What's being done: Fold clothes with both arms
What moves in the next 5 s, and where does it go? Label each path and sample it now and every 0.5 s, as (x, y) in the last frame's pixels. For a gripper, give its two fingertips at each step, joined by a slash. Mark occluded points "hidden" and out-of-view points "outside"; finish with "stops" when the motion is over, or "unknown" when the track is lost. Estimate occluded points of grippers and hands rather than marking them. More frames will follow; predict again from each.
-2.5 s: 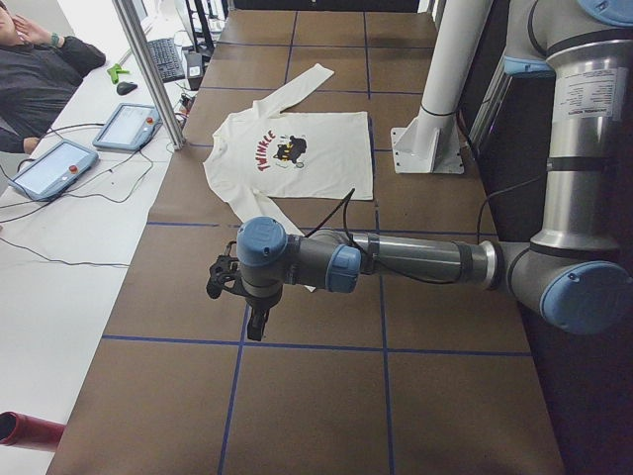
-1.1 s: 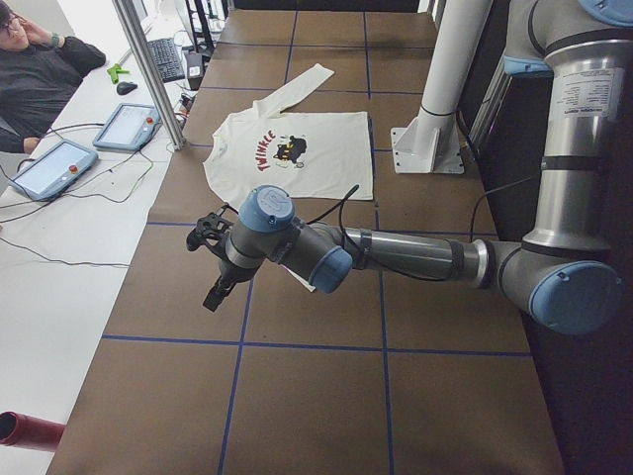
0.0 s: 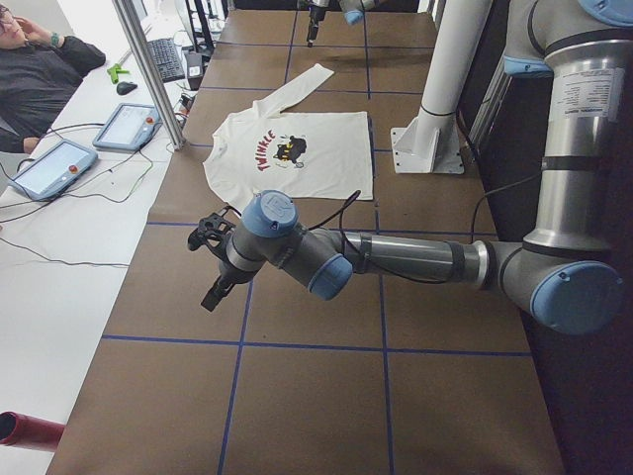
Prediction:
robot's right gripper: (308, 46)/(306, 41) (317, 63)/(315, 57) (318, 66)/(317, 62) (317, 67)/(317, 64) (317, 66)/(316, 65) (311, 61)/(311, 61) (288, 61)/(288, 61) (265, 73)/(265, 73) (255, 106)/(255, 106) (257, 141)/(257, 141) (258, 150)/(258, 147)

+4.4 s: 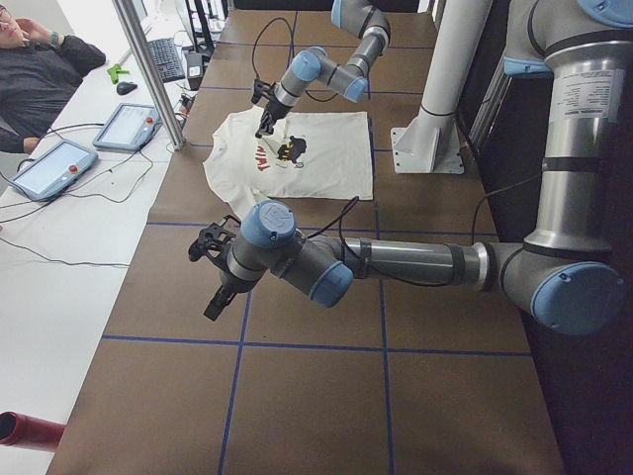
robot's left gripper: (213, 314)/(236, 285) (213, 314)/(236, 285) (210, 311)/(233, 282) (212, 283)/(235, 257) (251, 264)/(269, 241) (290, 268)/(307, 247) (317, 270)/(332, 251) (325, 271)/(337, 255) (327, 272)/(336, 259) (332, 268)/(333, 268) (324, 267)/(324, 266)
robot's right gripper: (257, 134)/(257, 134) (258, 148)/(258, 148) (254, 152)/(258, 141) (246, 135)/(252, 120) (249, 99)/(251, 86) (270, 68)/(268, 57) (295, 51)/(290, 41) (299, 48)/(293, 38) stops

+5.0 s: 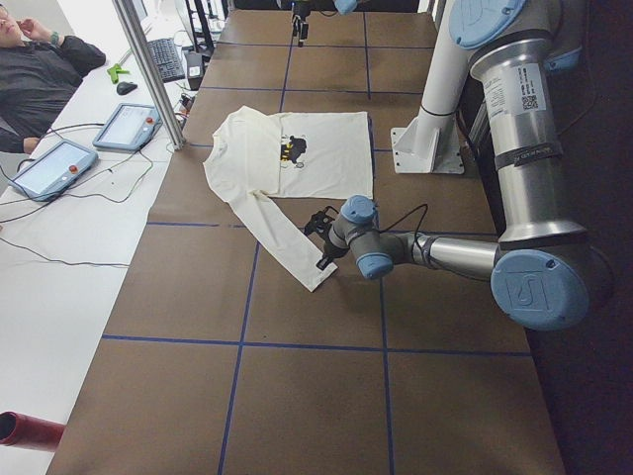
robot's left gripper: (323, 266)/(323, 266) (319, 268)/(322, 265) (316, 274)/(330, 259) (317, 275)/(331, 261) (318, 277)/(332, 262) (320, 277)/(333, 262) (322, 276)/(335, 262) (328, 268)/(328, 268) (316, 257)/(316, 257) (281, 218)/(281, 217) (258, 147)/(258, 147)
robot's right gripper: (299, 47)/(293, 38) (299, 47)/(293, 37) (299, 47)/(293, 37) (299, 47)/(293, 37) (299, 47)/(293, 37) (299, 47)/(294, 37) (299, 47)/(294, 37) (298, 47)/(293, 37) (298, 42)/(293, 32) (302, 27)/(294, 16) (309, 17)/(302, 8)

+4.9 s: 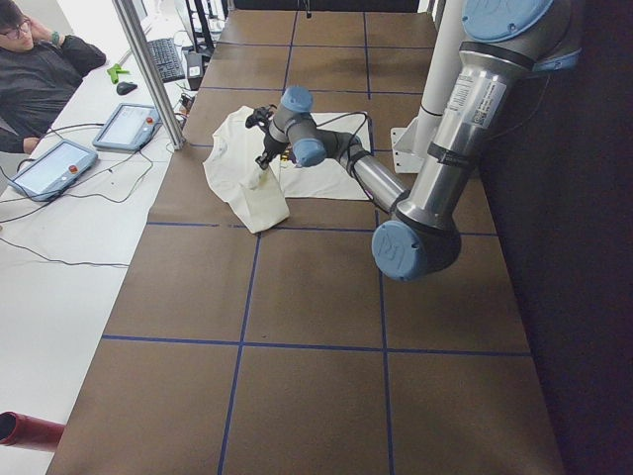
robot's left gripper: (261, 161)/(261, 160) (253, 104)/(253, 104) (269, 108)/(270, 107) (276, 109)/(278, 104) (274, 110)/(282, 95) (258, 135)/(270, 120) (242, 164)/(259, 150) (231, 187)/(251, 172) stops
robot's right gripper: (308, 18)/(300, 8) (311, 16)/(304, 7) (311, 15)/(304, 6) (310, 15)/(303, 5) (305, 17)/(297, 8) (291, 34)/(284, 25) (290, 69)/(285, 58) (285, 106)/(279, 92) (275, 127)/(272, 113) (274, 138)/(271, 127) (276, 139)/(274, 130)

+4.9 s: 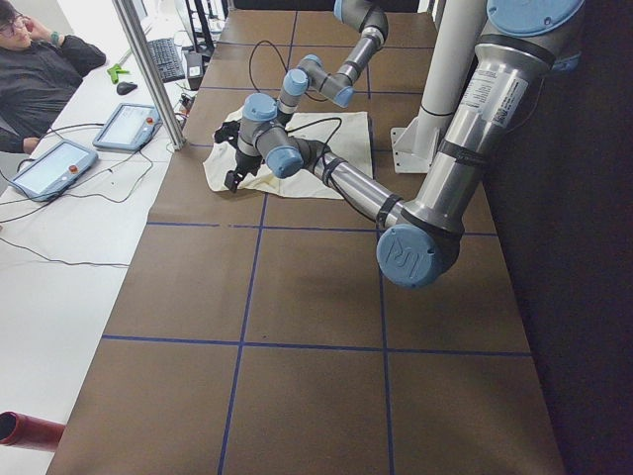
robot's left gripper: (233, 191)/(253, 176) (233, 191)/(253, 176) (233, 191)/(253, 176) (234, 191)/(253, 175) (234, 190)/(253, 174) (238, 187)/(255, 170) (271, 181)/(282, 161) (318, 180)/(320, 159) (352, 188)/(349, 175) (365, 198)/(362, 186) (367, 201)/(364, 191)
robot's right gripper: (276, 140)/(274, 130) (276, 138)/(274, 131) (274, 132)/(273, 132) (268, 120)/(268, 119) (269, 118)/(265, 108) (278, 108)/(273, 94) (308, 106)/(307, 97) (340, 100)/(341, 93) (348, 97)/(352, 90) stops

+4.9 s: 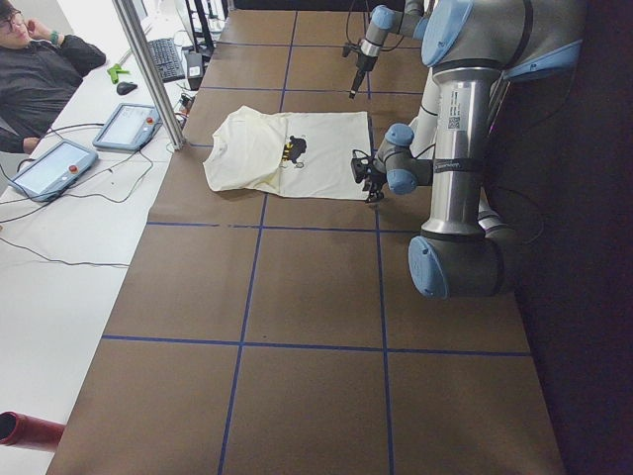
cream long-sleeve printed shirt: (287, 153) (287, 153) (287, 153) (287, 153) (287, 153) (287, 153) (288, 153) (291, 150) (294, 148) (302, 147) (314, 149)
robot's left gripper: (367, 201)/(364, 190) (368, 201)/(366, 192) (370, 200)/(368, 192) (369, 195)/(369, 195) (369, 193)/(369, 193) (369, 192)/(369, 191) (369, 192)/(369, 192) (369, 192)/(369, 191) (370, 186)/(370, 186) (391, 140)/(391, 140) (389, 122)/(389, 122)
robot's right gripper: (350, 98)/(354, 90) (350, 98)/(354, 90) (350, 98)/(354, 90) (350, 98)/(354, 90) (356, 103)/(360, 96) (362, 112)/(365, 105) (363, 116)/(366, 110) (362, 115)/(364, 112) (360, 110)/(360, 109) (370, 73)/(371, 72) (368, 59)/(368, 58)

